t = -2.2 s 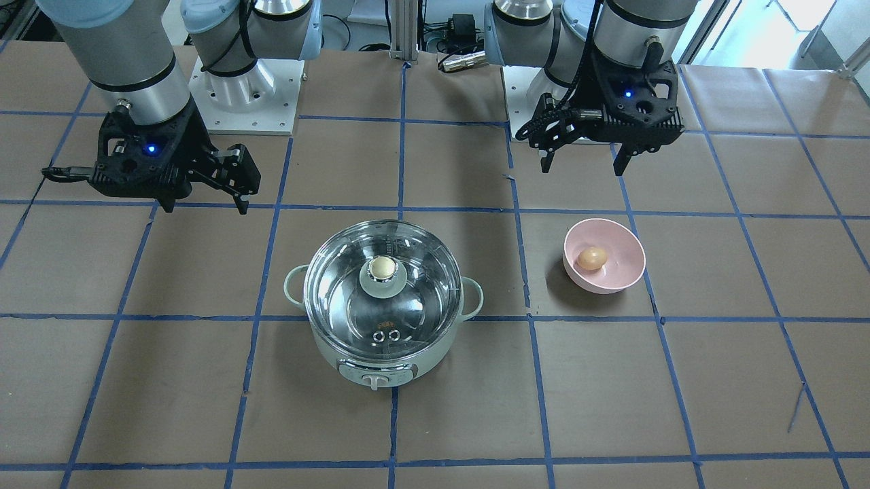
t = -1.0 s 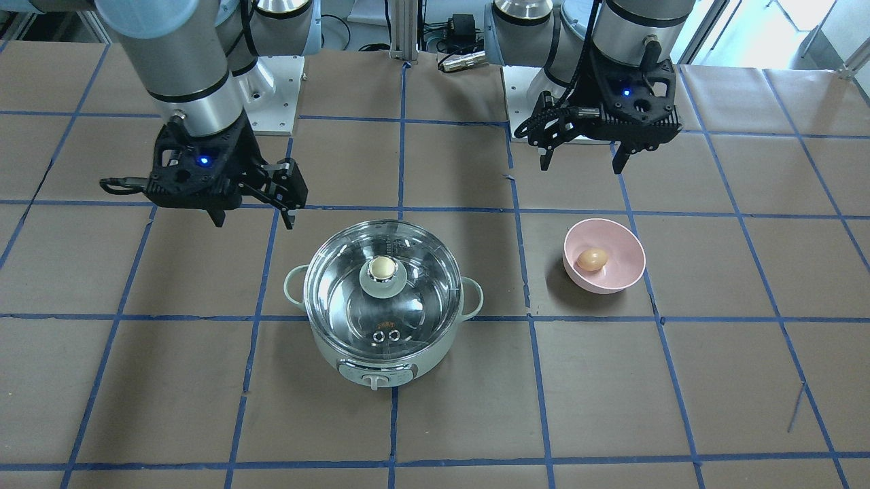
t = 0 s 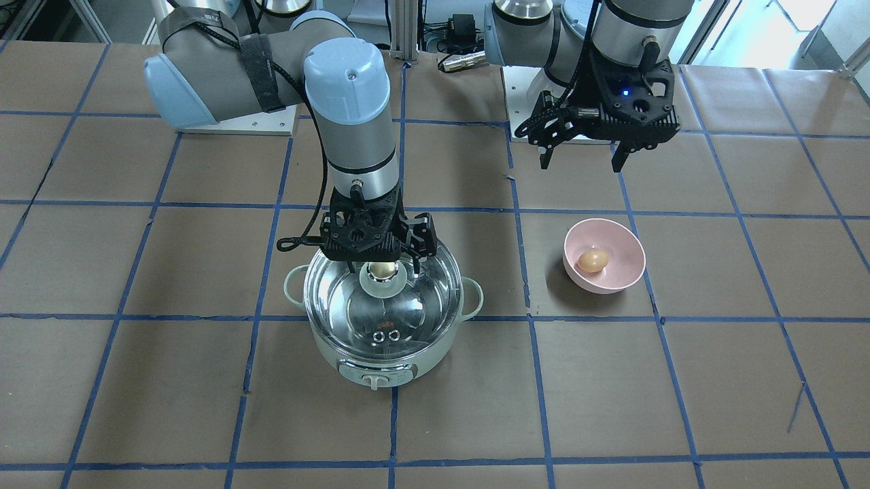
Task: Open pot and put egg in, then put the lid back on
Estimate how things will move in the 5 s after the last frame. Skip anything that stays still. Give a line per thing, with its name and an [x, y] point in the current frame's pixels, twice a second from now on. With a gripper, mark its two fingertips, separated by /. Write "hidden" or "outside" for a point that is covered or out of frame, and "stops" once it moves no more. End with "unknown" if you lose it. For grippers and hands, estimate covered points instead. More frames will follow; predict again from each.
glass pot lid: [383, 287] [383, 287] [383, 287] [371, 285] [306, 276] [230, 266] [176, 256] [170, 255] stops
robot's left gripper: [611, 168]/[546, 165] [612, 168]/[547, 165] [612, 168]/[547, 165] [613, 168]/[548, 165] [613, 168]/[548, 166] [626, 169]/[562, 167] [648, 172]/[593, 171] [648, 195]/[598, 193] [631, 222]/[584, 220] [629, 242]/[584, 240] [623, 246]/[579, 244]
robot's right gripper: [413, 271]/[355, 269] [410, 273]/[356, 271] [399, 276]/[366, 275] [387, 274]/[355, 273] [312, 262]/[278, 260] [245, 249]/[207, 248] [184, 237]/[145, 237] [177, 234]/[138, 234] [184, 235]/[146, 237] [171, 232]/[135, 235] [182, 224]/[147, 226]

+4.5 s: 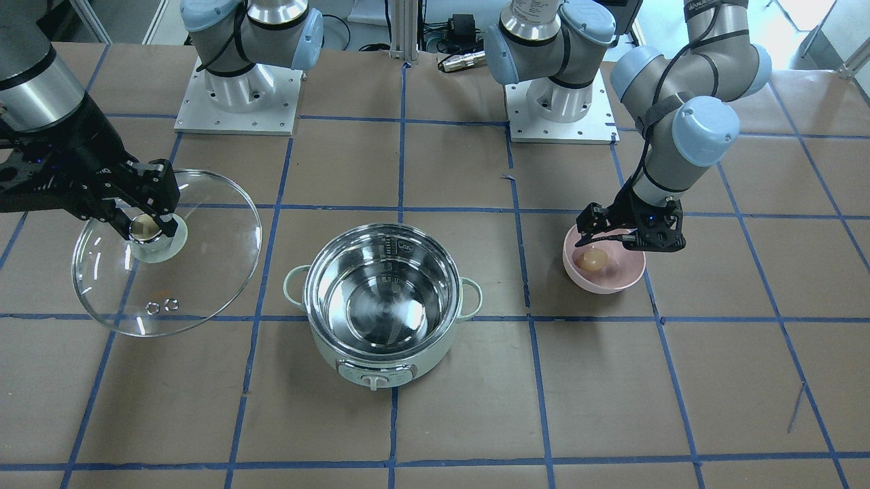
glass pot lid: [167, 253] [172, 249] [178, 245] [182, 242] stops
robot's left gripper: [629, 242]/[584, 240] [623, 246]/[579, 244] [622, 250]/[578, 247] [624, 258]/[580, 255] [625, 261]/[581, 258] [621, 262]/[579, 259] [613, 263]/[582, 261] [612, 263]/[584, 261] [615, 263]/[586, 261] [619, 260]/[590, 258] [617, 253]/[585, 251]
robot's right gripper: [171, 233]/[135, 235] [182, 224]/[147, 226] [185, 222]/[149, 225] stops

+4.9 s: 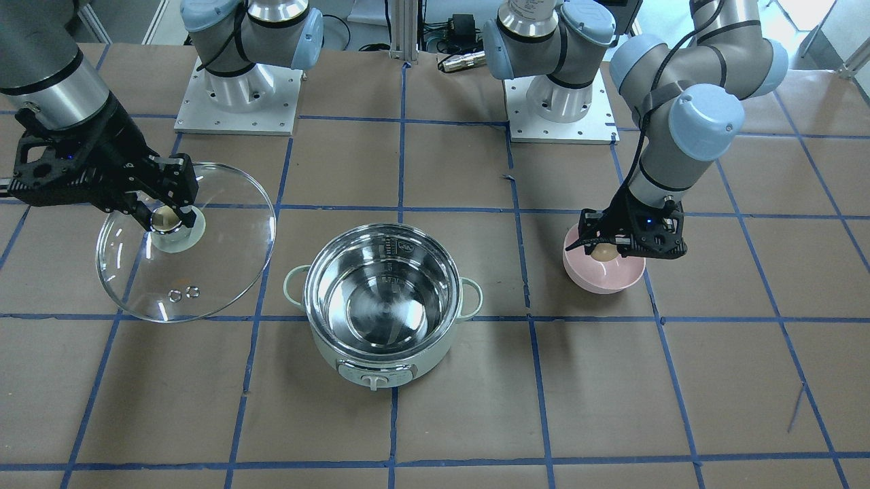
glass pot lid: [186, 242] [187, 241] [188, 241] [191, 241] [216, 243] [243, 245] [299, 260] [354, 275] [373, 281] [379, 285] [382, 288]
brown egg: [604, 249] [529, 264] [454, 279] [384, 293] [362, 302] [343, 310] stops
robot's left gripper: [620, 254]/[588, 251] [561, 261]/[523, 259] [429, 301]/[392, 291] [394, 301]/[361, 289] [404, 295]/[352, 276] [475, 218]/[417, 203] [588, 166]/[524, 160] [604, 163]/[540, 156] stops
robot's right gripper: [190, 223]/[155, 226] [191, 223]/[156, 226] [190, 221]/[155, 224] [194, 221]/[159, 224] [199, 223]/[165, 226] [249, 226]/[215, 227] [323, 243]/[290, 241] [374, 263]/[342, 259] [392, 277]/[359, 273] stops

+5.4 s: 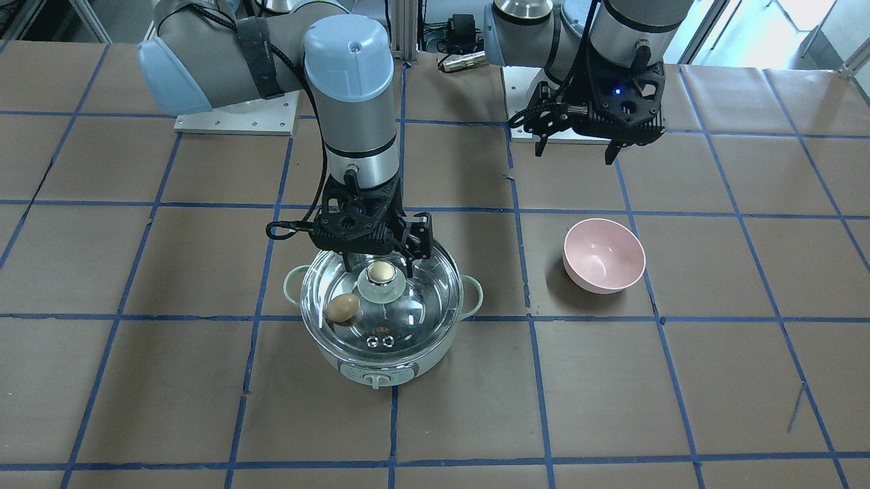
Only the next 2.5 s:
robot's right gripper: [404, 276]/[354, 270] [396, 274]/[340, 270] [346, 277]/[284, 275] [256, 242]/[185, 238] [252, 222]/[183, 218] [255, 222]/[185, 218]

